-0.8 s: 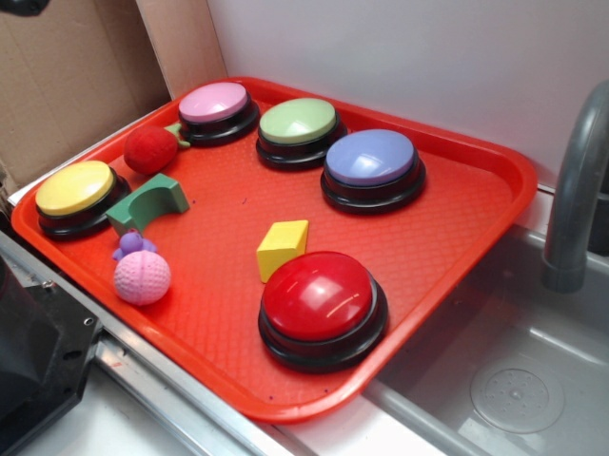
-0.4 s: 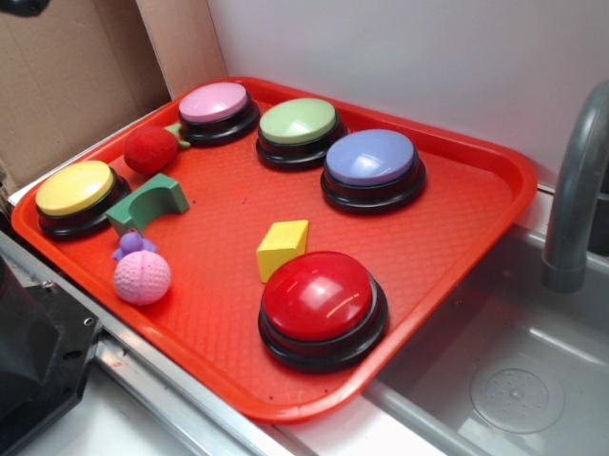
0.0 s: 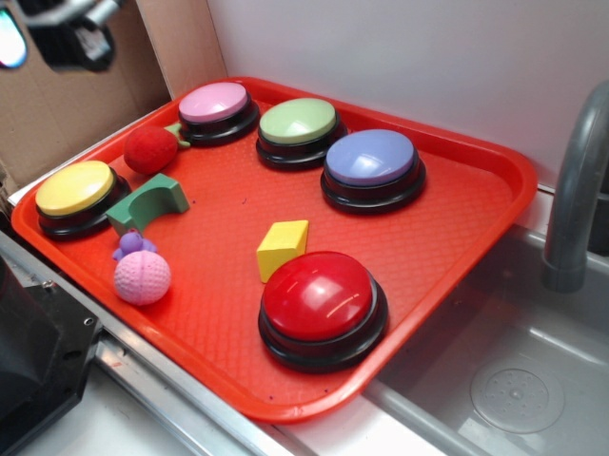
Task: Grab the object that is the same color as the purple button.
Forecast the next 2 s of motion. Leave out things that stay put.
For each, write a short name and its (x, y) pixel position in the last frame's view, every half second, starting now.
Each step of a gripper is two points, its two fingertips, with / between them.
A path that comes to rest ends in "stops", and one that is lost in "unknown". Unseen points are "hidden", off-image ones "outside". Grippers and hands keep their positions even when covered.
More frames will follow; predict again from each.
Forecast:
robot's right gripper: (13, 68)/(80, 69) (72, 168)/(152, 158) (110, 233)/(184, 232) (122, 252)/(192, 251) (130, 259)/(183, 258)

